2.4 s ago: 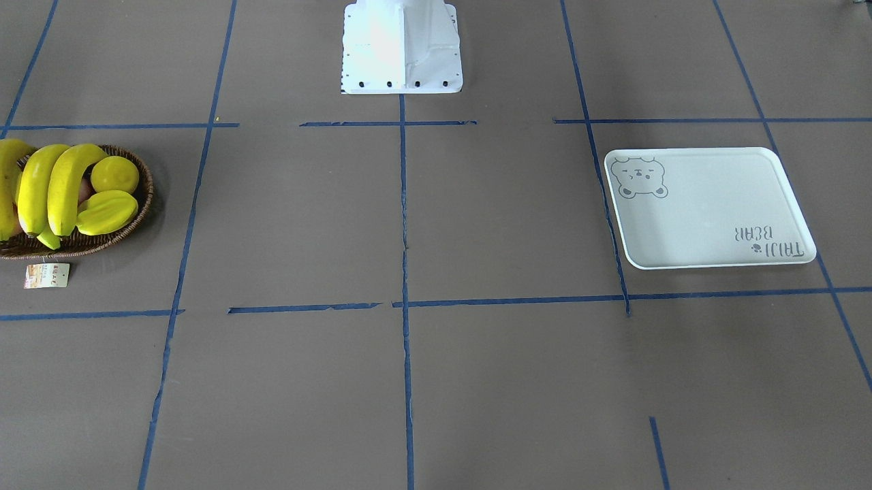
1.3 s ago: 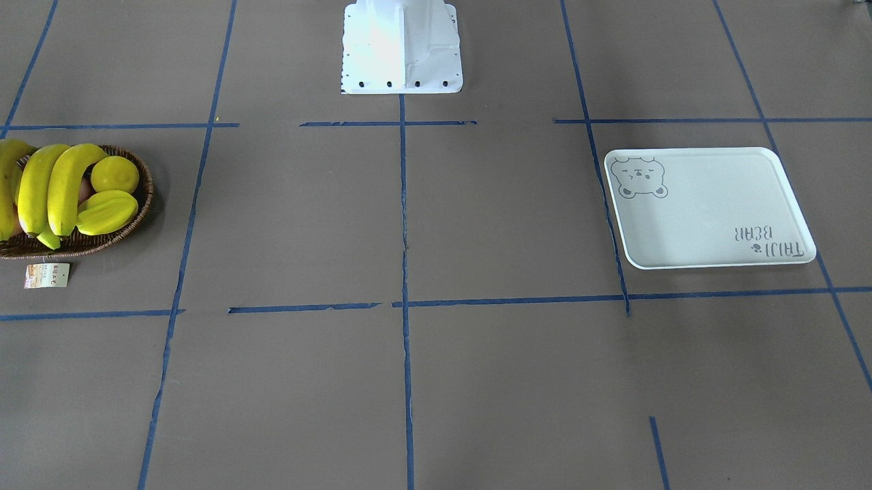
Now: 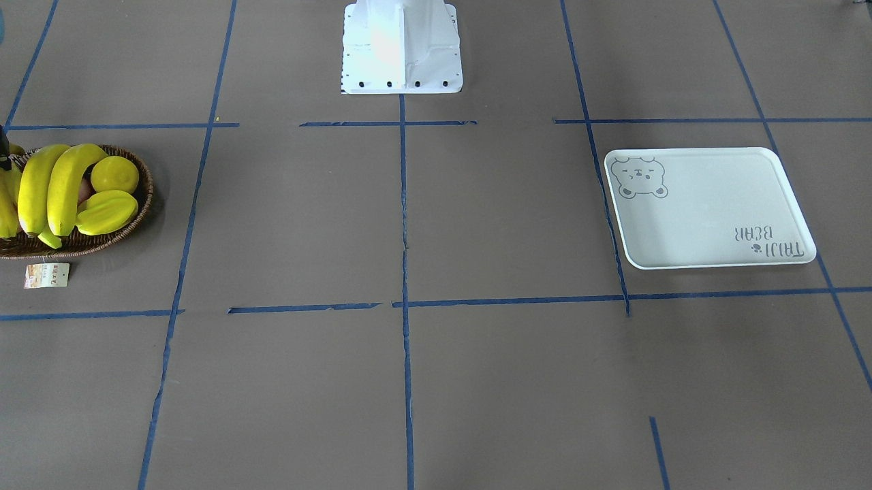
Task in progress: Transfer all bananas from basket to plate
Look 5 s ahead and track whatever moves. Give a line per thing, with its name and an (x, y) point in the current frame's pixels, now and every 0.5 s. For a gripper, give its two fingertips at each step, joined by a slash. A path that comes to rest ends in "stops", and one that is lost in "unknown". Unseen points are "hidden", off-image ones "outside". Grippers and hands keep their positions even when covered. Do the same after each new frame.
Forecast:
yellow banana: (3, 191) (3, 200) (8, 210) (123, 221) (239, 233) (334, 237) (371, 221) (408, 206) (430, 197) (434, 195) (438, 193)
robot's left gripper: outside outside outside outside/(869, 174) (798, 212)/(750, 197) (654, 206)/(611, 197) (550, 212)/(509, 210) (497, 213)/(460, 214) (458, 198)/(419, 196) (446, 199)/(409, 197) (433, 204)/(416, 203)
robot's right gripper: (11, 165)/outside (5, 165)/outside (14, 182)/outside (134, 212)/(110, 223) (273, 207)/(252, 218) (358, 211)/(340, 221) (421, 190)/(404, 199) (442, 178)/(424, 187) (450, 172)/(433, 182) stops

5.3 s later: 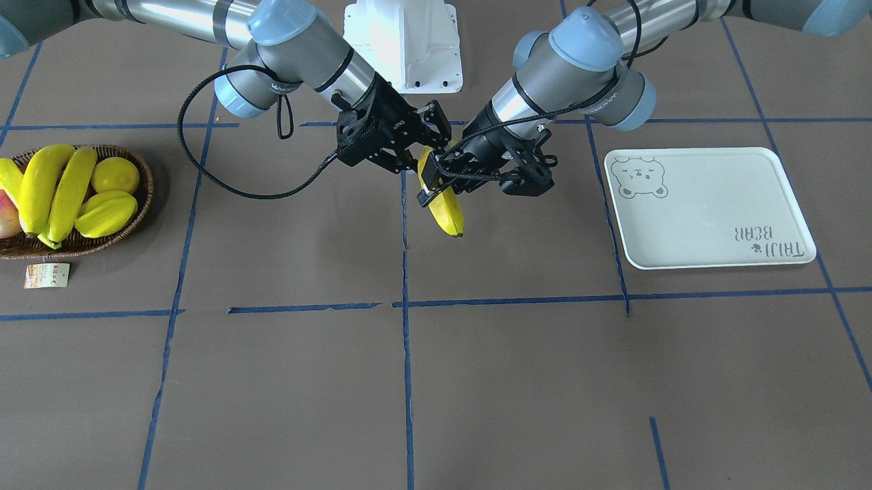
yellow banana: (440, 192) (503, 212) (568, 223) (641, 215) (713, 207) (767, 203) (766, 208) stops
robot's left gripper: (432, 205)/(418, 204) (456, 214)/(443, 214) (588, 253)/(578, 258) (710, 236)/(697, 241) (760, 216)/(746, 220) (776, 213)/(752, 219) stops
robot's right gripper: (457, 164)/(432, 179) (456, 161)/(412, 184) (408, 200)/(359, 209) (346, 216)/(292, 220) (314, 225)/(258, 230) (310, 226)/(254, 231) (278, 220)/(220, 226) (172, 191)/(112, 200) (78, 166)/(16, 168) (63, 177)/(8, 177) (60, 177)/(11, 178)

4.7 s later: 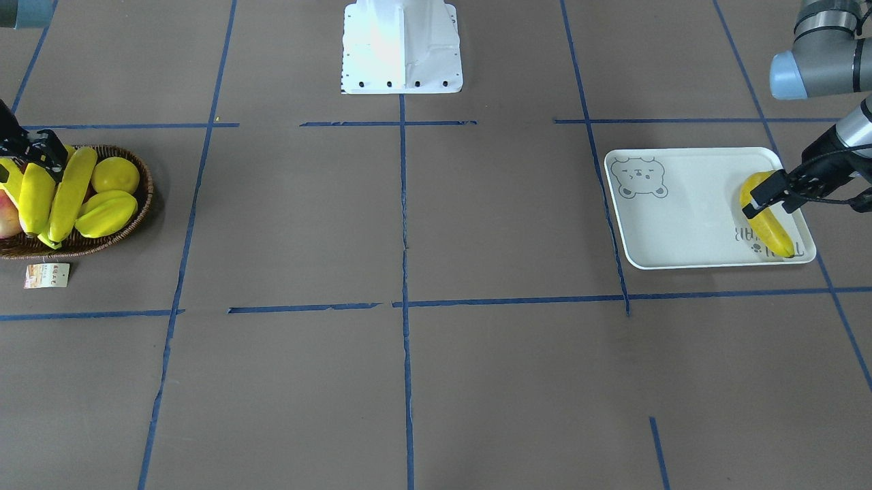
yellow banana: (40, 188) (40, 188) (36, 182) (31, 175) (27, 169) (48, 171) (88, 177) (200, 185) (312, 193) (389, 197) (403, 191)
robot's left gripper: (782, 212)/(745, 216) (782, 211)/(746, 216) (782, 212)/(745, 216) (782, 212)/(745, 216) (782, 212)/(745, 216) (775, 211)/(739, 215) (721, 227)/(689, 235) (619, 227)/(587, 237) (518, 218)/(483, 229) (450, 206)/(413, 215) (437, 207)/(400, 217)
robot's right gripper: (61, 178)/(10, 178) (59, 176)/(13, 176) (60, 176)/(21, 176) (55, 175)/(28, 176) (37, 151)/(9, 152) (43, 137)/(13, 140) (107, 165)/(79, 170) (240, 180)/(215, 186) (344, 187)/(322, 195) (405, 183)/(383, 191) (423, 173)/(402, 182)

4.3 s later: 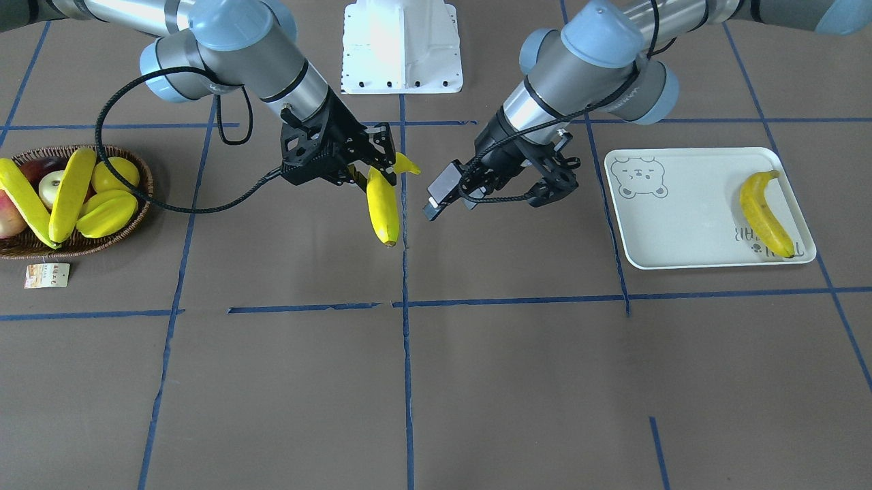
yellow banana: (384, 199) (398, 193) (411, 188) (418, 185) (419, 186) (422, 190) (464, 203) (571, 222) (686, 219) (730, 206) (741, 219)
robot's left gripper: (465, 208)/(429, 218) (439, 205)/(402, 214) (435, 210)/(399, 220) (422, 209)/(395, 216) (415, 210)/(396, 213) (415, 210)/(399, 213) (456, 229)/(442, 233) (584, 254)/(575, 263) (700, 240)/(689, 248) (738, 227)/(726, 235) (772, 229)/(748, 243)
robot's right gripper: (393, 184)/(371, 192) (418, 176)/(397, 185) (427, 171)/(406, 180) (427, 171)/(406, 180) (427, 171)/(406, 181) (433, 166)/(398, 182) (421, 172)/(372, 190) (361, 208)/(307, 213) (278, 228)/(216, 232) (234, 225)/(169, 232) (230, 220)/(164, 227)

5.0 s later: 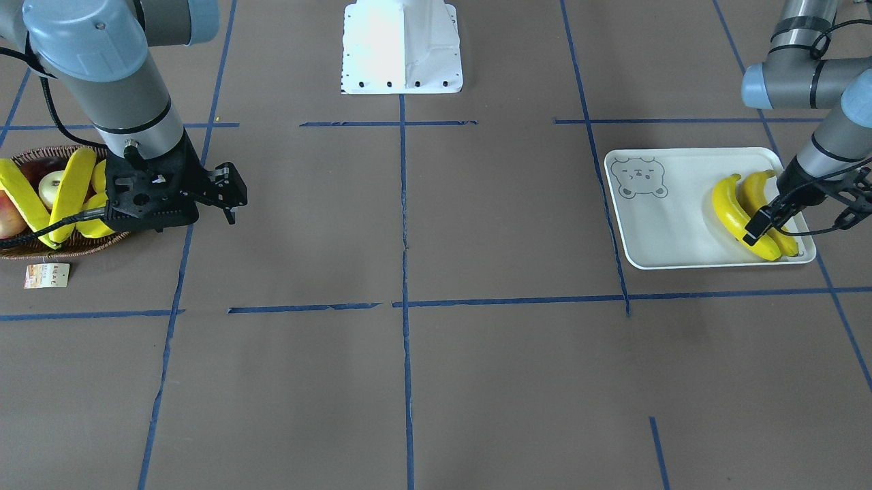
yellow banana: (71, 193) (71, 193) (71, 193) (71, 193) (71, 193) (71, 193) (67, 190) (57, 184) (47, 177) (107, 191) (209, 217)
robot's left gripper: (773, 228)/(748, 243) (782, 219)/(753, 234) (769, 222)/(740, 232) (766, 224)/(736, 234) (765, 225)/(735, 235) (764, 225)/(735, 235) (764, 224)/(734, 234) (764, 225)/(734, 234) (763, 225)/(733, 234) (754, 229)/(725, 238) (676, 237)/(648, 250)
robot's right gripper: (229, 220)/(163, 227) (197, 204)/(130, 213) (108, 172)/(40, 180) (82, 179)/(14, 183) (94, 183)/(32, 185) (97, 186)/(43, 187) (89, 186)/(43, 188) (81, 187)/(46, 189) (68, 171)/(39, 172) (91, 160)/(59, 162) (220, 200)/(193, 203)

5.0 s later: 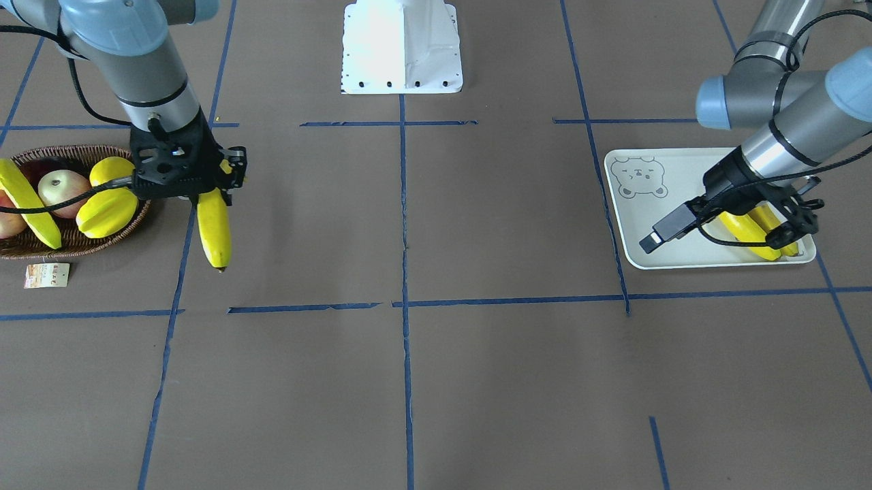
yellow banana: (214, 218) (287, 217) (359, 216) (418, 214) (426, 208) (433, 202) (439, 204) (447, 208) (549, 225) (621, 224) (693, 222)
robot's left gripper: (672, 237)/(644, 250) (573, 231)/(544, 245) (490, 224)/(456, 236) (461, 223)/(425, 234) (448, 222)/(414, 232) (439, 229)/(419, 235) (437, 231)/(423, 235) (475, 245)/(462, 251) (604, 272)/(595, 280) (708, 258)/(698, 266) (740, 247)/(728, 256)
robot's right gripper: (226, 202)/(200, 205) (336, 220)/(314, 225) (403, 215)/(383, 222) (432, 200)/(412, 209) (442, 191)/(422, 200) (444, 189)/(424, 198) (448, 186)/(417, 200) (439, 195)/(391, 212) (378, 232)/(326, 239) (299, 242)/(242, 248) (275, 245)/(217, 252)

